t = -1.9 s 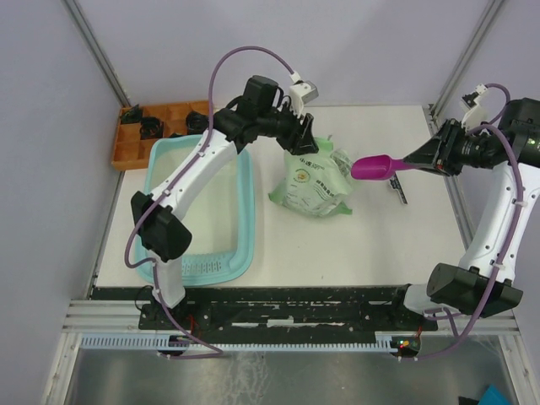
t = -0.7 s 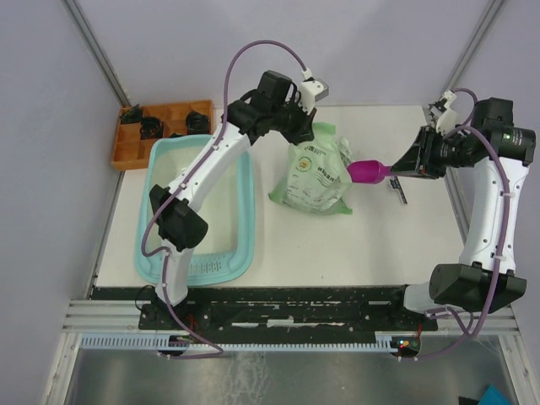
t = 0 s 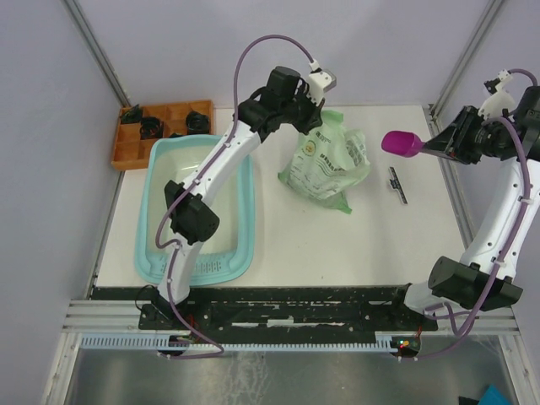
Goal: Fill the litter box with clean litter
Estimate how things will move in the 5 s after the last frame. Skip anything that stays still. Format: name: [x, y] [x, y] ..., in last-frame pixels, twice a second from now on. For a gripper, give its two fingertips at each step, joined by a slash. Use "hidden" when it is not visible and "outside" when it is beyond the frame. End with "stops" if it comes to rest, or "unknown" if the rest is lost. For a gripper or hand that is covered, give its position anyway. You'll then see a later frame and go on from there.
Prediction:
magenta scoop: [411, 146] [397, 148] [383, 150] [382, 150] [372, 150] [366, 160] [370, 155] [370, 158] [363, 157] [357, 163] [352, 168]
robot's left gripper: [321, 122]/[321, 122] [323, 123]/[323, 123] [317, 131]/[317, 131] [317, 131]/[317, 131] [317, 133]/[317, 133] [313, 138]/[313, 138] [313, 138]/[313, 138] [313, 139]/[313, 139] [313, 140]/[313, 140] [316, 141]/[316, 141] [317, 142]/[317, 142]
robot's right gripper: [424, 146]/[430, 149] [417, 144]/[422, 147] [397, 148]/[402, 151] [397, 151]/[402, 153] [384, 151]/[389, 152] [380, 155]/[386, 156] [386, 155]/[393, 156] [386, 157]/[393, 158] [371, 155]/[377, 157] [359, 155]/[365, 157] [359, 167]/[365, 168]

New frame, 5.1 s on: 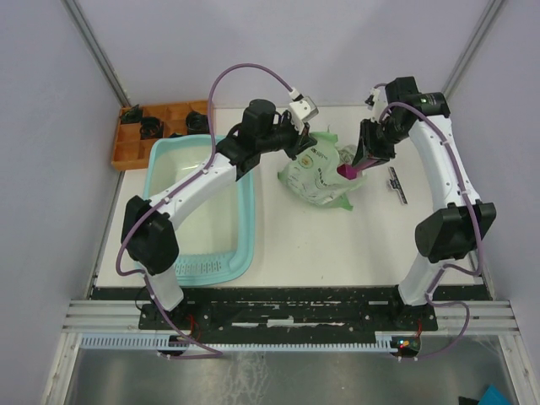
green litter bag: [321, 170] [321, 170] [321, 170] [314, 166] [310, 163] [308, 161] [305, 160] [302, 159] [305, 161] [310, 165] [317, 163]
robot's left gripper: [317, 142]/[317, 142] [321, 141]/[321, 141] [323, 140]/[323, 140] [317, 138]/[317, 138] [323, 134]/[323, 134] [323, 133]/[323, 133] [320, 133]/[320, 133] [325, 131]/[325, 131] [330, 135]/[330, 135] [331, 135]/[331, 135] [334, 130]/[334, 130]
robot's right gripper: [354, 166]/[360, 167] [345, 164]/[351, 165] [343, 169]/[348, 170] [328, 164]/[334, 165] [325, 165]/[330, 166] [320, 163]/[325, 164] [316, 162]/[320, 164] [317, 162]/[321, 163] [320, 160]/[323, 162] [329, 166]/[332, 168] [333, 166]/[336, 169]

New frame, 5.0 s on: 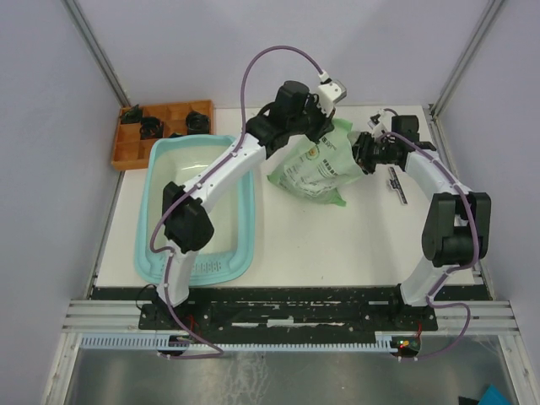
magenta scoop: hidden [335, 164] [342, 161] [349, 161] [355, 164] [361, 166] [371, 163] [379, 163] [382, 162] [385, 160] [389, 160]
green litter granules: hidden hidden hidden hidden hidden [345, 164] [354, 160] [359, 159] [363, 158] [366, 155] [370, 154]
robot's left gripper: [335, 128]/[335, 128] [333, 134]/[333, 134] [326, 133]/[329, 136] [328, 124]/[332, 127] [325, 118]/[331, 124] [319, 118]/[325, 124] [313, 114]/[320, 120] [312, 113]/[318, 118] [308, 117]/[314, 122] [304, 114]/[311, 119] [297, 114]/[304, 119]
robot's right gripper: [334, 166]/[337, 168] [341, 158]/[344, 161] [349, 154]/[351, 158] [358, 158]/[360, 161] [364, 166]/[367, 169] [372, 165]/[374, 168] [386, 161]/[387, 164] [395, 164]/[395, 168] [400, 162]/[400, 166] [404, 161]/[403, 166] [411, 161]/[410, 166]

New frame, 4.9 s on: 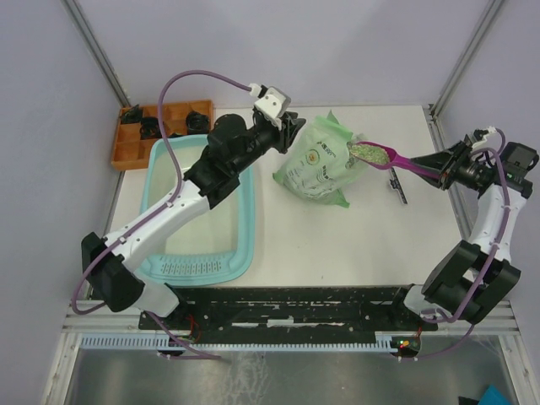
magenta scoop: [389, 159] [391, 163] [392, 164] [385, 157] [362, 146] [330, 127] [296, 139] [261, 151] [238, 159] [233, 159] [229, 158]
green litter granules: [370, 154] [372, 158] [372, 159] [363, 153] [339, 145] [308, 125] [275, 140] [242, 156] [220, 174] [215, 191] [211, 208]
robot's left gripper: [298, 114]/[305, 119] [295, 114]/[301, 119] [292, 117]/[298, 122] [289, 116]/[296, 121] [280, 114]/[287, 118] [266, 106]/[273, 110] [244, 85]/[253, 87] [221, 70]/[231, 72] [204, 75]/[213, 76] [198, 83]/[207, 85] [195, 93]/[204, 94]
robot's right gripper: [410, 161]/[410, 165] [416, 162]/[415, 167] [414, 166]/[414, 171] [409, 155]/[409, 160] [385, 146]/[385, 150] [355, 121]/[354, 126] [319, 117]/[319, 122] [279, 138]/[280, 141] [247, 156]/[250, 158] [242, 166]/[246, 165] [239, 163]/[243, 162]

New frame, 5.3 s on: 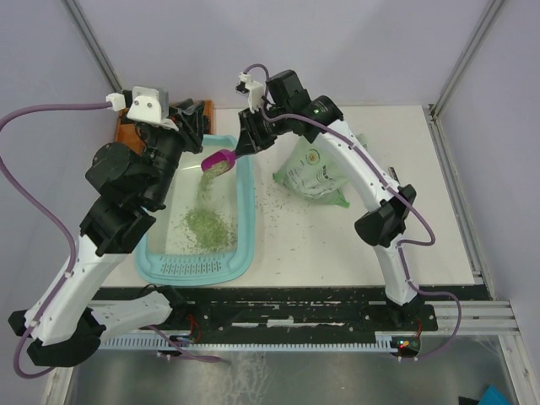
magenta scoop: [226, 158] [222, 147] [282, 137] [351, 126] [421, 116] [404, 122] [389, 133] [385, 144] [378, 151] [372, 155] [366, 155]
robot's left gripper: [194, 99]/[204, 100] [198, 103]/[207, 105] [203, 104]/[219, 107] [249, 92]/[268, 99] [296, 87]/[314, 100] [301, 85]/[317, 100] [306, 101]/[316, 116] [313, 115]/[321, 127] [318, 117]/[323, 125] [324, 124]/[324, 125] [328, 128]/[328, 128]
robot's right gripper: [235, 154]/[240, 151] [229, 146]/[233, 141] [252, 117]/[257, 112] [364, 69]/[373, 66] [439, 102]/[448, 102] [412, 117]/[417, 120] [406, 127]/[410, 129] [406, 137]/[410, 139] [387, 144]/[392, 146] [377, 149]/[382, 150] [368, 150]/[374, 149]

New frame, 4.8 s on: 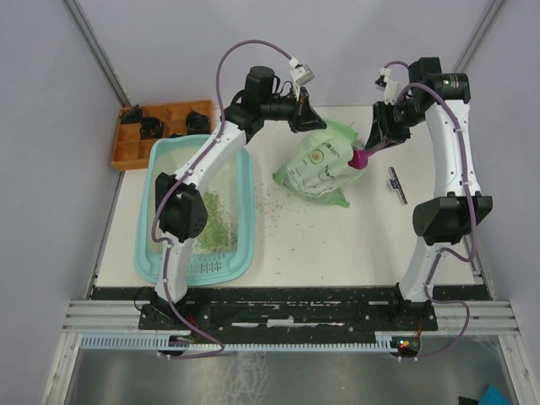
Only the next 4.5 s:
green litter bag: [322, 164] [324, 163] [323, 162] [322, 161] [322, 160] [322, 160] [319, 159] [312, 158] [305, 158] [303, 159]
magenta scoop: [365, 155] [365, 155] [358, 154] [351, 154] [352, 156] [348, 156] hidden hidden hidden hidden
robot's left gripper: [327, 127]/[327, 127] [326, 126]/[326, 126] [326, 125]/[326, 125] [324, 120]/[324, 120] [323, 118]/[323, 118] [323, 118]/[323, 118] [324, 117]/[324, 117] [320, 115]/[320, 115] stops
robot's right gripper: [367, 149]/[373, 149] [361, 152]/[367, 152] [355, 148]/[361, 148] [338, 154]/[342, 154] [348, 150]/[354, 149] [341, 154]/[346, 153] [334, 161]/[339, 160] [324, 161]/[329, 161] [317, 162]/[321, 162] [319, 164]/[321, 165]

